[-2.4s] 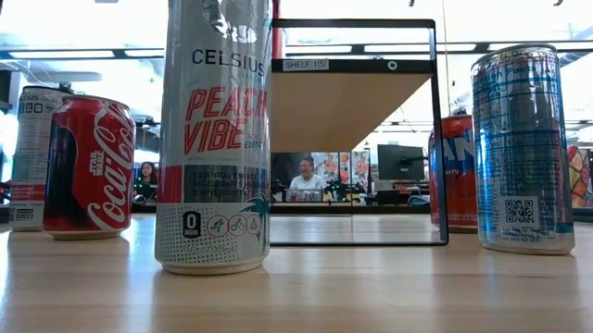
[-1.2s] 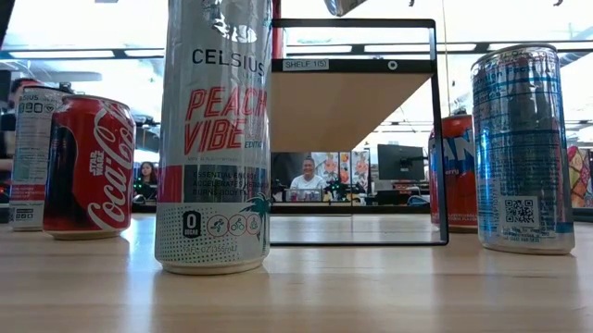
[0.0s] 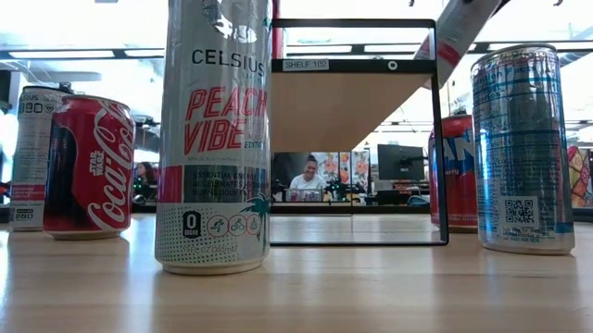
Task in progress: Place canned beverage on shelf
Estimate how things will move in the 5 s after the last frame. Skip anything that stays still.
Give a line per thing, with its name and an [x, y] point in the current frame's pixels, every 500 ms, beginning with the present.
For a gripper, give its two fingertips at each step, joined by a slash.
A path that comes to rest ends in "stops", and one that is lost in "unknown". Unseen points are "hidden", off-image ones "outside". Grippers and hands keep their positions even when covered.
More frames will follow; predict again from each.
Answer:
silver Celsius can: [459, 28] [419, 17] [383, 27] [375, 43] [372, 47] [370, 47] [368, 47] [366, 47] [363, 43] [350, 23] [349, 1]
robot's right gripper: [470, 4]/[479, 22] outside/[444, 10] [388, 17]/[396, 34] [382, 34]/[390, 48] [381, 35]/[390, 50] [377, 37]/[385, 53] [372, 43]/[381, 58] [371, 43]/[379, 59] [373, 43]/[380, 58] outside/[377, 14] outside

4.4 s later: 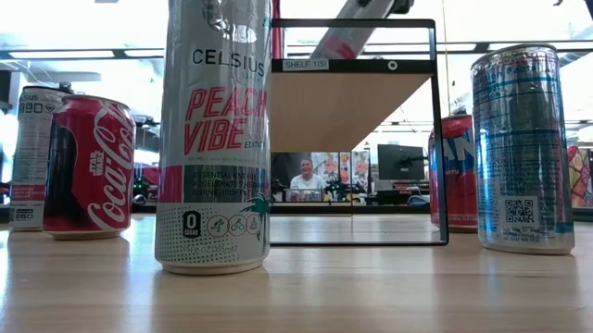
silver Celsius can: [350, 29] [349, 2] [347, 0] [347, 0] [347, 0] [342, 0] [334, 0] stops
robot's right gripper: [369, 6]/[375, 27] outside outside outside outside outside outside outside outside outside outside

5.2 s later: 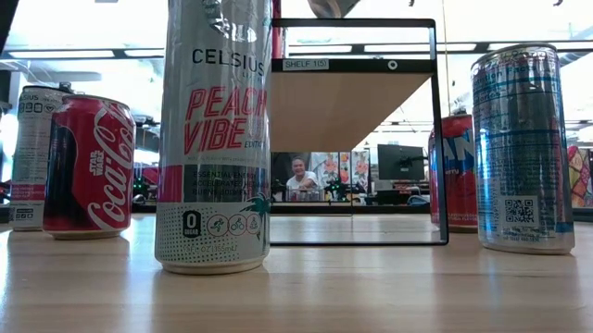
silver Celsius can: [335, 0] [337, 0] [349, 0] hidden hidden hidden hidden hidden hidden hidden hidden

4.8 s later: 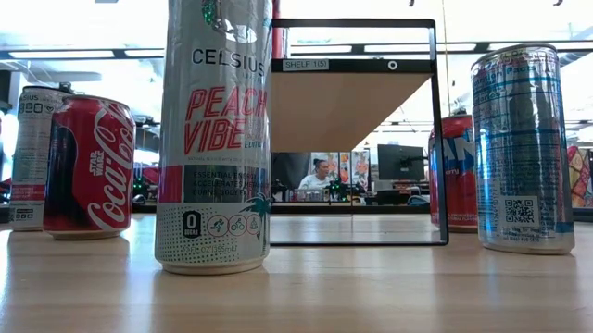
silver Celsius can: hidden hidden hidden [332, 2] [337, 13] [340, 49] [338, 69] [334, 76] stops
robot's right gripper: outside outside outside outside outside [327, 33]/[341, 45] [321, 53]/[336, 62] [314, 61]/[329, 70] [313, 62]/[329, 70] [311, 65]/[326, 73] [307, 69]/[326, 78]

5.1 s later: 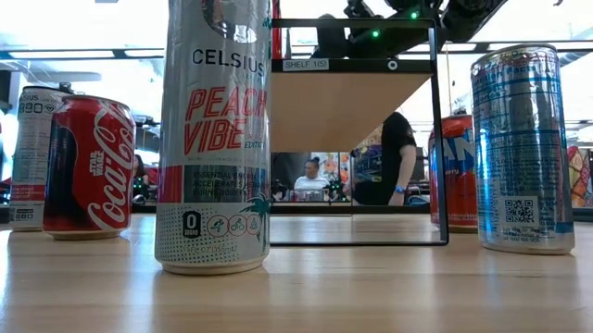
silver Celsius can: [330, 79] [330, 79] [330, 79] [330, 79] [330, 79] [330, 79] [328, 78] [322, 77] [317, 76] [312, 75] [308, 74]
robot's left gripper: outside outside outside outside [257, 1]/outside stops
robot's right gripper: [307, 68]/[326, 77] [315, 44]/[335, 57] [329, 5]/[343, 26] [361, 25]/[367, 34] [358, 70]/[358, 70] [348, 89]/[348, 89] [345, 89]/[345, 89] [342, 85]/[342, 85] [339, 84]/[339, 84] [331, 99]/[331, 99] [328, 95]/[328, 95]

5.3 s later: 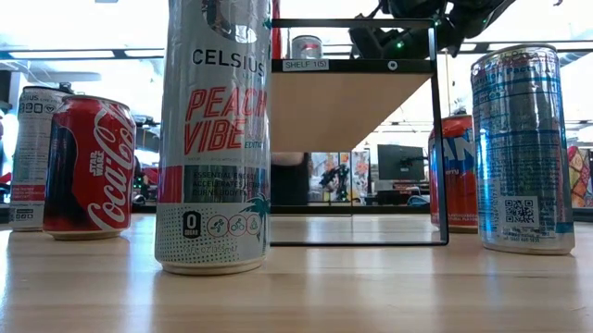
silver Celsius can: [307, 74] [304, 74] [298, 73] [295, 73] [293, 73] [290, 73] [285, 73] [284, 73] stops
robot's left gripper: [257, 2]/outside [257, 2]/outside [257, 2]/outside [257, 2]/outside [257, 1]/outside outside outside outside outside outside [244, 2]/outside
robot's right gripper: [326, 96]/[326, 96] [325, 94]/[325, 94] [317, 96]/[317, 96] [315, 91]/[315, 91] [313, 86]/[313, 86] [307, 85]/[307, 85] [303, 86]/[303, 86] [302, 83]/[302, 83] [300, 76]/[300, 76] [305, 65]/[305, 65] [312, 22]/[312, 22]

